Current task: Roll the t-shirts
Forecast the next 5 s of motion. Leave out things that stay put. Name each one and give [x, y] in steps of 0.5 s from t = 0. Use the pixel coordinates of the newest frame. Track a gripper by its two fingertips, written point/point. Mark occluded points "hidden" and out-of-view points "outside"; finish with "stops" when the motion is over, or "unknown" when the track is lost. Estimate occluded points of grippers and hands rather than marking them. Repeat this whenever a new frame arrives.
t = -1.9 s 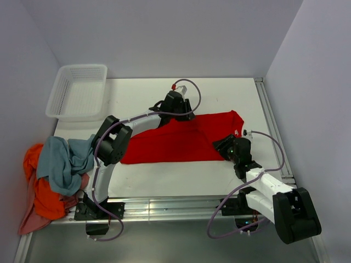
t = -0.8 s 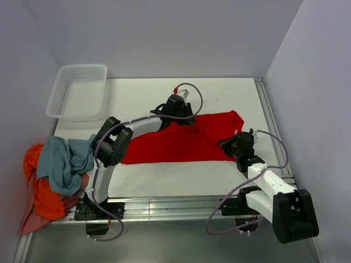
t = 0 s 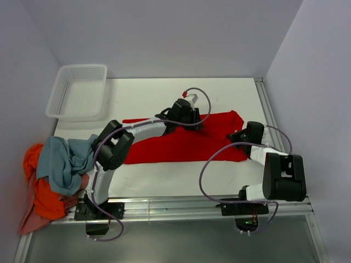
robot's left gripper: [199, 126]/[203, 127] [208, 133]/[214, 134] [211, 134]/[217, 136] [217, 136]/[224, 139] [219, 135]/[226, 139] [221, 137]/[225, 139] [218, 136]/[219, 136] [211, 138]/[212, 138] [204, 148]/[205, 149] [205, 151]/[208, 154] [202, 147]/[206, 150]
robot's right gripper: [228, 135]/[228, 135] [226, 131]/[228, 135] [227, 128]/[228, 132] [236, 124]/[238, 128] [242, 123]/[244, 128] [242, 123]/[244, 128] [242, 126]/[244, 130] [239, 130]/[241, 134] [235, 134]/[237, 138] [234, 134]/[236, 138] [228, 135]/[229, 138]

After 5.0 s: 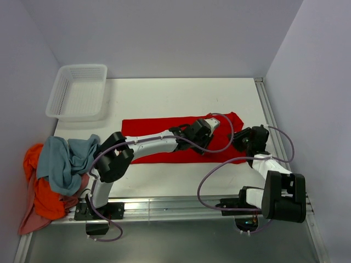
robot's left gripper: [202, 147]/[206, 150] [205, 143]/[209, 145] [202, 149]/[206, 151] [199, 150]/[204, 153] [167, 116]/[174, 116] [142, 116]/[148, 114] [137, 123]/[142, 121] [132, 129]/[137, 127] [142, 147]/[147, 145] [147, 160]/[153, 158] [152, 176]/[160, 174]
robot's right gripper: [228, 135]/[229, 138] [220, 141]/[221, 143] [223, 151]/[223, 151] [227, 152]/[227, 152] [222, 145]/[222, 145] [219, 155]/[219, 155] [220, 149]/[220, 149] [220, 135]/[220, 135] [217, 119]/[217, 119] [213, 108]/[213, 108] [208, 105]/[208, 105]

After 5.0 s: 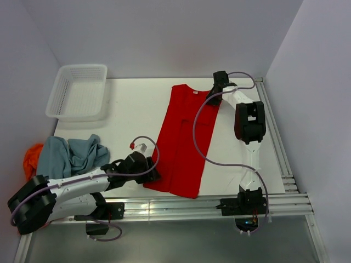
red t-shirt: [184, 141] [184, 141] [184, 141] [184, 141] [184, 141] [184, 141] [182, 140] [179, 138] [175, 136] stops
robot's left gripper: [152, 178]/[160, 176] [147, 148]/[158, 145] [158, 103]/[166, 101] [168, 97]/[173, 96] [170, 94]/[174, 93] [170, 95]/[173, 93] [169, 95]/[169, 95] [154, 95]/[154, 95] [148, 94]/[154, 91] [133, 109]/[141, 104] [134, 154]/[142, 151]
robot's right gripper: [207, 104]/[207, 104] [206, 100]/[208, 101] [214, 104]/[217, 107] [214, 105]/[217, 107] [213, 107]/[214, 109] [209, 107]/[209, 107] [208, 107]/[208, 107] [197, 102]/[198, 103] [189, 97]/[197, 102] [194, 113]/[201, 117] [191, 160]/[197, 161]

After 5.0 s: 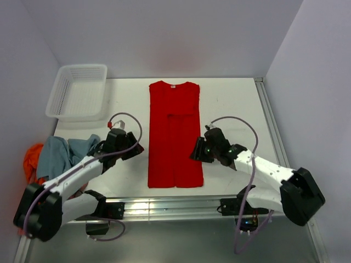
red t-shirt: [175, 136] [175, 136] [175, 136] [175, 136] [175, 136] [175, 136] [174, 132] [174, 126] [174, 123] stops
robot's left gripper: [134, 152]/[143, 148] [141, 173]/[148, 170] [145, 177]/[152, 174] [144, 182]/[149, 180] [148, 184]/[150, 183] [148, 184]/[148, 184] [148, 172]/[148, 172] [145, 159]/[145, 159] [148, 147]/[148, 147] [144, 144]/[144, 144] [145, 139]/[145, 139]
robot's right gripper: [190, 157]/[197, 158] [198, 177]/[204, 178] [198, 182]/[204, 183] [199, 183]/[203, 184] [201, 184]/[203, 184] [202, 182]/[202, 182] [198, 170]/[198, 170] [199, 161]/[199, 161] [198, 151]/[198, 151] [199, 146]/[199, 146] [199, 142]/[199, 142]

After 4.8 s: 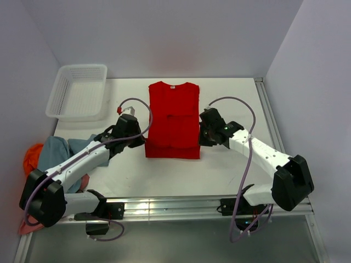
robot's left gripper: [145, 139]/[145, 139] [145, 138]/[145, 138] [146, 135]/[146, 135] [146, 137]/[151, 136] [140, 143]/[149, 140] [141, 151]/[150, 148] [143, 156]/[152, 154] [141, 155]/[150, 153] [144, 153]/[151, 152] [147, 153]/[151, 153] [150, 155]/[150, 155]
robot's right gripper: [199, 143]/[199, 143] [198, 138]/[198, 138] [198, 136]/[198, 136] [195, 132]/[201, 133] [199, 144]/[205, 146] [197, 151]/[203, 153] [198, 153]/[203, 155] [198, 154]/[203, 155] [199, 154]/[199, 154] [198, 153]/[198, 153] [200, 155]/[200, 155]

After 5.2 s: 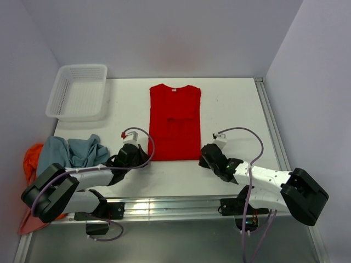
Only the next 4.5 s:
red t-shirt: [175, 123] [176, 124] [176, 122] [176, 119] [176, 118] stops
robot's left gripper: [150, 157]/[150, 157] [147, 153]/[147, 153] [146, 146]/[146, 146] [147, 137]/[147, 137] [149, 127]/[149, 127] [152, 125]/[152, 125] [151, 121]/[151, 121] [148, 121]/[152, 119] [146, 124]/[150, 122] [150, 132]/[154, 130]
robot's right gripper: [200, 158]/[200, 158] [200, 156]/[200, 156] [201, 151]/[201, 151] [200, 140]/[200, 140] [201, 131]/[201, 131] [203, 131]/[203, 131] [201, 124]/[201, 124] [203, 123]/[203, 123] [204, 128]/[207, 130] [199, 135]/[202, 136]

